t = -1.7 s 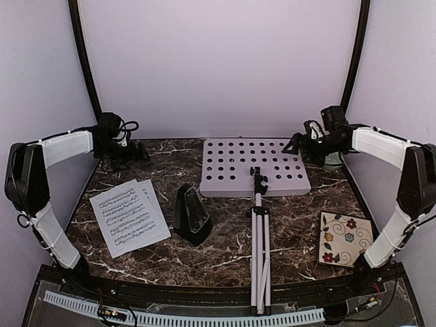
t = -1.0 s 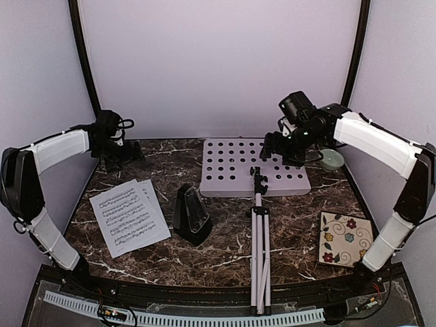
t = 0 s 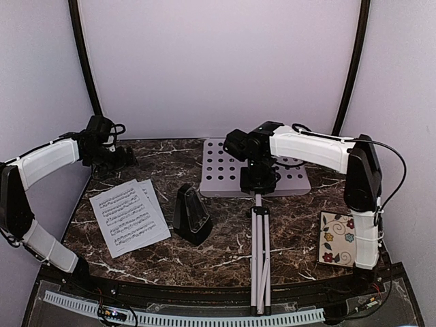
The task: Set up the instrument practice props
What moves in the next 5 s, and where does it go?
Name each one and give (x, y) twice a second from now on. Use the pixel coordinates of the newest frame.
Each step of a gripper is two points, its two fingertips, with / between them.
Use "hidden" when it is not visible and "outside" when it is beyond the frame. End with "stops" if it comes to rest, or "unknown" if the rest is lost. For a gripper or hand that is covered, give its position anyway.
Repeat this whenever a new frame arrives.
white music stand: (257, 203) (257, 203) (258, 203) (258, 203) (258, 203) (257, 203) (257, 203) (258, 162) (262, 118) (258, 91) (248, 86)
robot's left gripper: (116, 175)/(138, 164) (115, 175)/(137, 164) (115, 174)/(137, 164) (116, 173)/(138, 162) (116, 173)/(138, 162) (116, 174)/(138, 163) (117, 173)/(139, 163) (118, 166)/(139, 155) (120, 138)/(139, 126) (151, 127)/(159, 124) (207, 142)/(214, 147)
robot's right gripper: (251, 192)/(266, 192) (255, 195)/(266, 195) (257, 195)/(265, 195) (257, 194)/(266, 195) (255, 193)/(265, 194) (253, 197)/(263, 198) (256, 196)/(263, 197) (255, 169)/(262, 170) (264, 105)/(272, 107) (261, 82)/(267, 84) (246, 75)/(252, 76)

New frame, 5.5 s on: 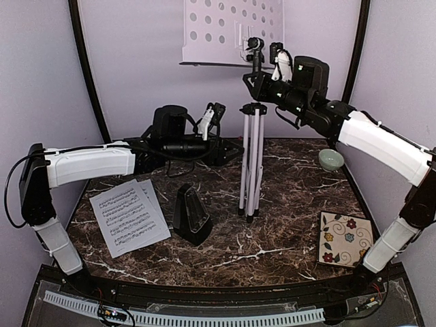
white music stand: (245, 85) (245, 89) (249, 88) (253, 91) (257, 100) (256, 105) (250, 104) (245, 104) stops
robot's left gripper: (233, 146)/(242, 151) (238, 143)/(248, 147) (241, 146)/(248, 150) (241, 147)/(244, 151) (240, 145)/(242, 149) (238, 150)/(240, 156) (235, 148)/(241, 164) (223, 150)/(231, 168) (216, 155)/(223, 172) (220, 148)/(226, 163) (229, 151)/(234, 161)
robot's right gripper: (245, 76)/(251, 77) (245, 81)/(251, 82) (248, 80)/(254, 81) (253, 76)/(259, 77) (261, 81)/(268, 80) (260, 90)/(266, 88) (251, 90)/(257, 88) (246, 89)/(252, 87) (236, 89)/(257, 85) (245, 107)/(267, 104) (247, 159)/(268, 156)

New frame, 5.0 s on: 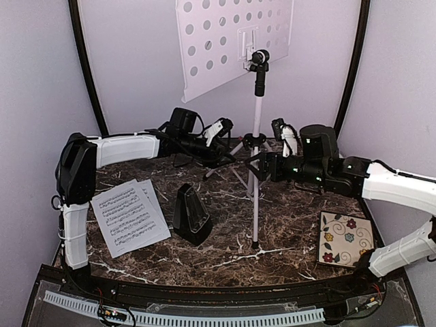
white music stand: (247, 104) (249, 104) (253, 104) (256, 104) (255, 103) (253, 102) (261, 100) (272, 97) (283, 93) stops
robot's left gripper: (231, 151)/(235, 161) (240, 153)/(244, 159) (242, 155)/(245, 159) (245, 158)/(248, 162) (242, 157)/(245, 160) (237, 155)/(240, 158) (240, 157)/(244, 160) (246, 164)/(254, 172) (227, 146)/(236, 157) (244, 142)/(251, 154) (260, 140)/(264, 152)
robot's right gripper: (246, 162)/(267, 160) (250, 176)/(268, 174) (265, 174)/(281, 172) (267, 172)/(287, 168) (271, 172)/(281, 170) (268, 166)/(271, 164) (275, 165)/(277, 163) (281, 162)/(283, 160) (286, 159)/(287, 157) stops

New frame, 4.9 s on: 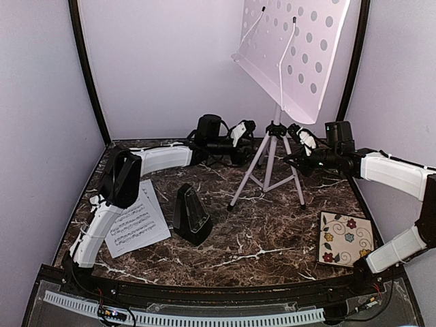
white music stand: (282, 93) (281, 93) (279, 93) (278, 94) (269, 94) (255, 94) (245, 93) (242, 93) stops
robot's left gripper: (256, 144)/(261, 156) (268, 139)/(271, 150) (270, 138)/(271, 141) (264, 138)/(265, 142) (250, 139)/(251, 143) (237, 140)/(239, 143) (223, 141)/(225, 144) (222, 141)/(224, 144) (222, 142)/(225, 147) (217, 144)/(223, 153) (204, 149)/(208, 159)
robot's right gripper: (284, 160)/(286, 158) (283, 159)/(285, 157) (282, 159)/(284, 157) (280, 160)/(282, 158) (272, 160)/(273, 158) (264, 157)/(265, 154) (270, 151)/(273, 146) (268, 157)/(278, 145) (263, 177)/(273, 166) (261, 182)/(268, 174) (260, 180)/(266, 173)

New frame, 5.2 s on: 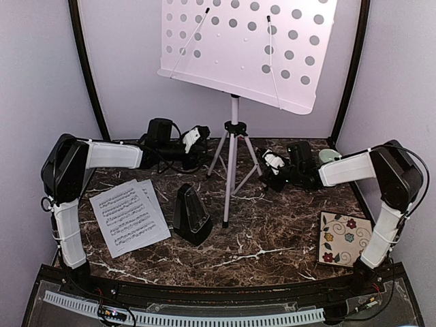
robot's left gripper: (208, 149)/(212, 159) (213, 158)/(216, 166) (215, 158)/(216, 163) (216, 159)/(217, 163) (216, 159)/(217, 162) (216, 158)/(218, 161) (216, 157)/(218, 160) (211, 149)/(216, 159) (213, 143)/(220, 150) (222, 160)/(229, 165) (230, 154)/(237, 157)
robot's right gripper: (259, 179)/(264, 172) (261, 174)/(264, 171) (262, 170)/(268, 163) (260, 169)/(266, 161) (260, 177)/(267, 167) (259, 172)/(263, 167) (256, 170)/(263, 161) (255, 171)/(262, 160) (254, 168)/(261, 158) (252, 167)/(258, 159) (251, 168)/(256, 162)

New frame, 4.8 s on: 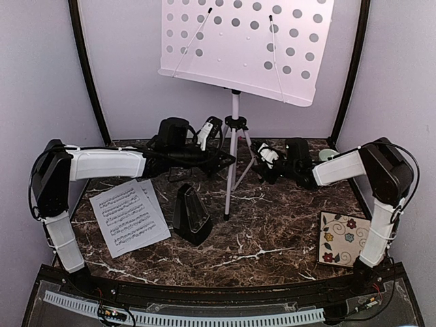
white music stand: (241, 87) (240, 87) (238, 87) (237, 86) (238, 86) (242, 85) (245, 84) (247, 84) (268, 82) stops
robot's left gripper: (227, 156)/(235, 160) (233, 156)/(236, 158) (234, 157)/(236, 158) (234, 157)/(237, 158) (236, 157)/(239, 159) (239, 157)/(242, 158) (239, 157)/(242, 158) (240, 157)/(243, 158) (234, 167)/(242, 172) (202, 137)/(211, 141) (204, 141)/(212, 146)
robot's right gripper: (252, 168)/(257, 161) (252, 164)/(254, 162) (257, 162)/(259, 159) (262, 159)/(263, 157) (264, 158)/(266, 156) (267, 157)/(268, 154) (266, 157)/(268, 155) (266, 159)/(270, 154) (280, 160)/(293, 146) (273, 156)/(287, 145) (253, 152)/(267, 152)

